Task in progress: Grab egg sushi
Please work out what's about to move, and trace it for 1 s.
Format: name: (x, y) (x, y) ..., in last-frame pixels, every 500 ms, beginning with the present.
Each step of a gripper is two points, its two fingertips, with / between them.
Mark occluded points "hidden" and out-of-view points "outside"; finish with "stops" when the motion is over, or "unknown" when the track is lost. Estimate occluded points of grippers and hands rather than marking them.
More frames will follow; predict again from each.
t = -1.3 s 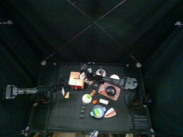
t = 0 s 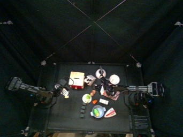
left gripper: (68, 95)/(69, 92) (72, 103)/(73, 100) (73, 103)/(73, 100)
right gripper: (95, 89)/(96, 86) (97, 92)/(98, 89) (98, 92)/(99, 90)

